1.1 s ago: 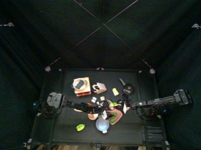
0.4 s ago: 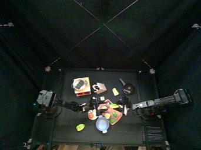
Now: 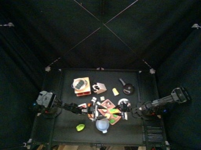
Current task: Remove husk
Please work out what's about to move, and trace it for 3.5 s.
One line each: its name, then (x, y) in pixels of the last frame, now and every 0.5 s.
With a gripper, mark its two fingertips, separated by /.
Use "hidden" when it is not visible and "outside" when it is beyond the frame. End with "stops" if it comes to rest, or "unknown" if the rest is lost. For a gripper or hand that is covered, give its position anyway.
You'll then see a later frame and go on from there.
yellow toy corn cob: (115, 111) (114, 117) (113, 116) (113, 116) (113, 115) (113, 115) (114, 117) (114, 119)
green corn husk: (113, 111) (112, 117) (111, 116) (111, 116) (111, 115) (111, 115) (111, 114) (111, 112)
left gripper: (107, 109)/(107, 117) (109, 109)/(109, 118) (111, 111)/(111, 119) (112, 111)/(112, 119) (112, 113)/(112, 118) (112, 113)/(112, 117) (112, 111)/(111, 115) (111, 109)/(110, 111)
right gripper: (114, 108)/(113, 114) (113, 114)/(114, 119) (113, 113)/(114, 119) (113, 113)/(114, 119) (113, 113)/(114, 118) (113, 113)/(114, 118) (113, 114)/(114, 120) (114, 116)/(115, 122)

